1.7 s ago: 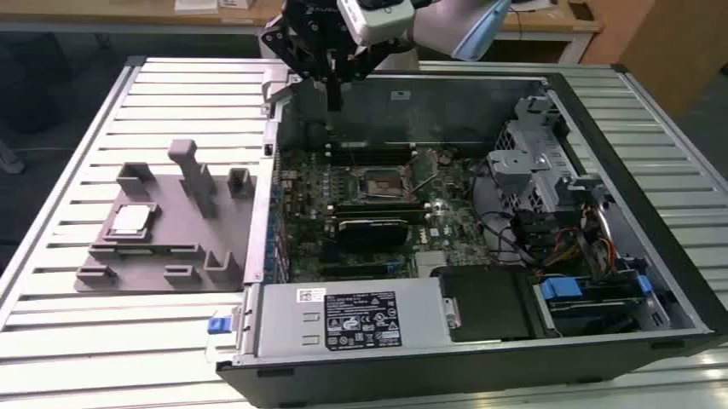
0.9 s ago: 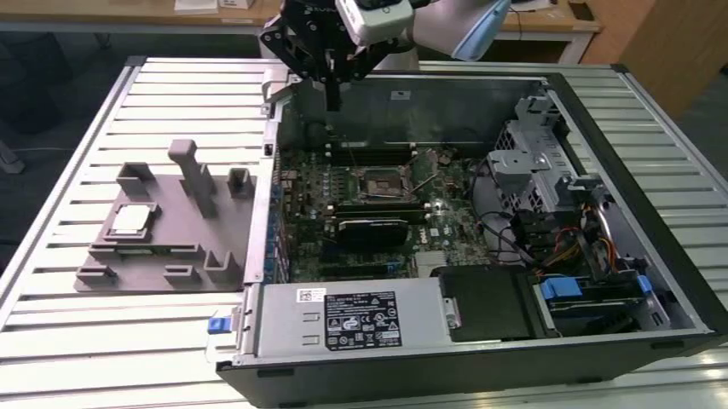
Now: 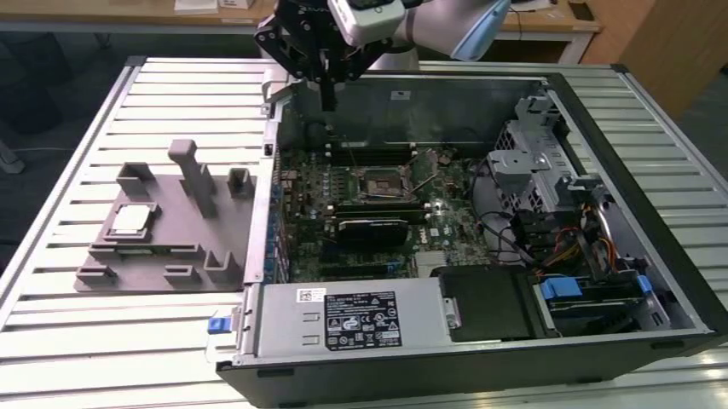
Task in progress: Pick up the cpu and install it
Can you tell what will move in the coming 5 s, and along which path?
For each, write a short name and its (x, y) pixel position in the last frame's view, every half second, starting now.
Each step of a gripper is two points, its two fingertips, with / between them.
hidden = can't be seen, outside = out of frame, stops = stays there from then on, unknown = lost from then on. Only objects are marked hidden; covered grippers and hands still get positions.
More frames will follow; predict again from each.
gripper: (330, 118)/(330, 118) (327, 118)/(327, 118) (324, 118)/(324, 118) (320, 118)/(320, 118) (317, 118)/(316, 118) (313, 118)/(312, 118) (309, 118)/(308, 118) (306, 118)/(305, 118) (303, 118)/(302, 118) (299, 118)/(298, 118) (295, 118)/(294, 118)

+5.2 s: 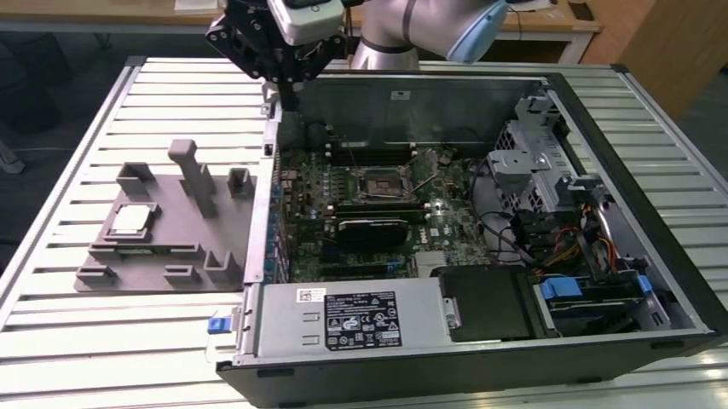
gripper: (293, 118)/(292, 118) (288, 118)/(288, 118) (284, 118)/(284, 118) (280, 118)/(280, 118) (276, 118)/(276, 118) (272, 118)/(272, 118) (268, 118)/(267, 118) (264, 119)/(263, 119) (259, 119)/(259, 119) (255, 120)/(255, 120) (252, 120)/(251, 120)

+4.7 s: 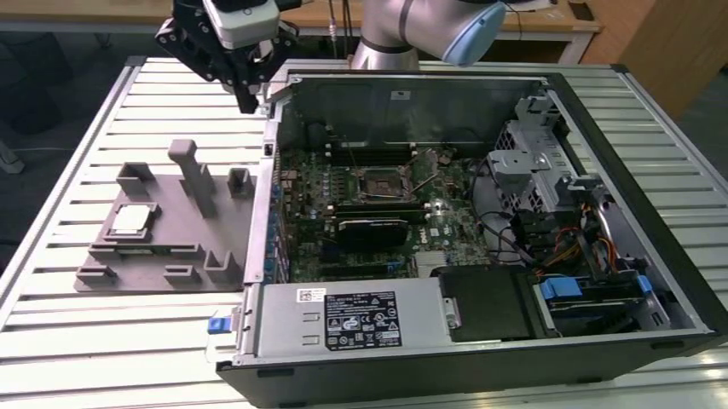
gripper: (254, 120)/(253, 120) (250, 120)/(249, 120) (243, 121)/(243, 121) (237, 122)/(236, 122) (230, 124)/(230, 124) (224, 126)/(223, 126) (217, 128)/(217, 128) (212, 130)/(211, 130) (205, 133)/(205, 133) (200, 135)/(199, 135) (194, 138)/(193, 138)

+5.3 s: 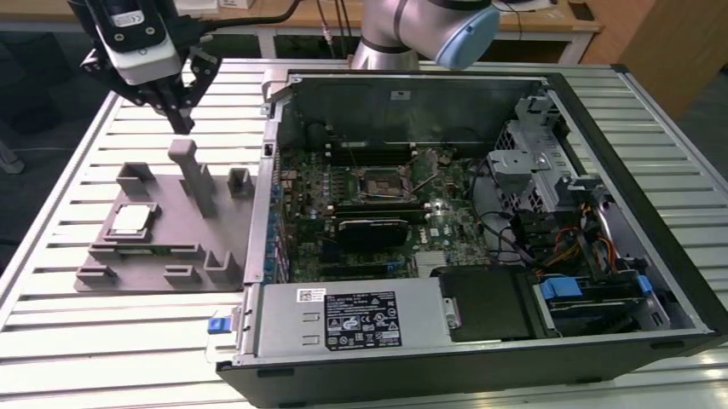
gripper: (191, 139)/(190, 139) (186, 142)/(185, 142) (181, 145)/(181, 145) (177, 148)/(177, 148) (174, 151)/(173, 151) (171, 154)/(170, 154) (167, 156)/(167, 156) (163, 159)/(163, 159) (160, 162)/(159, 162) (157, 165)/(156, 165) (154, 167)/(153, 167)

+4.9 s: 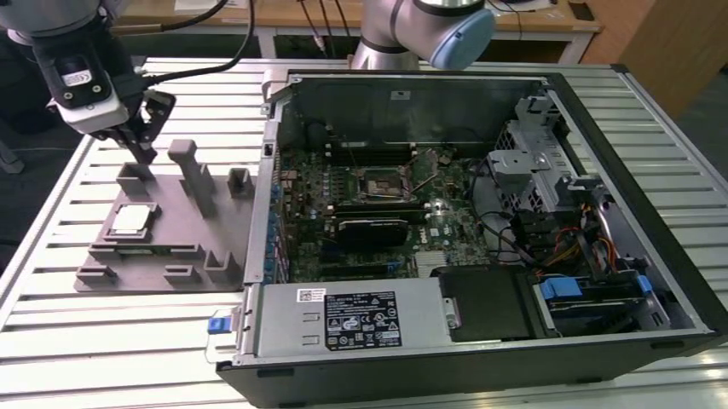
gripper: (154, 166)/(154, 166) (151, 168)/(151, 168) (148, 170)/(148, 170) (146, 171)/(145, 171) (145, 172)/(144, 172) (143, 173)/(143, 173) (140, 174)/(140, 174) (137, 175)/(136, 175) stops

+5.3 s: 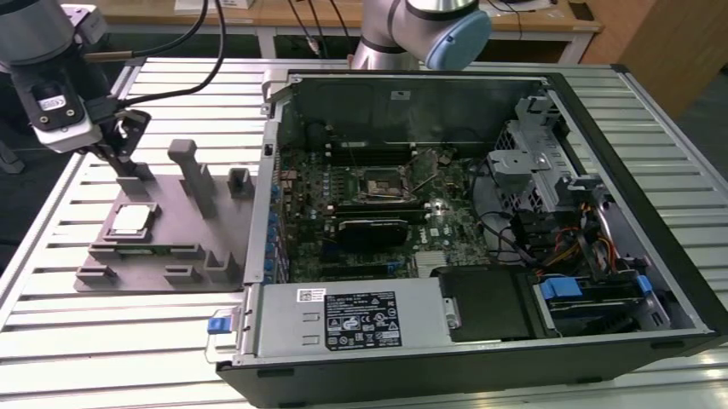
gripper: (134, 177)/(134, 177) (133, 178)/(132, 178) (131, 178)/(131, 178) (130, 180)/(130, 180) (129, 180)/(129, 180) (129, 181)/(128, 181) (129, 182)/(128, 182) (129, 184)/(128, 184) (128, 187)/(127, 187) stops

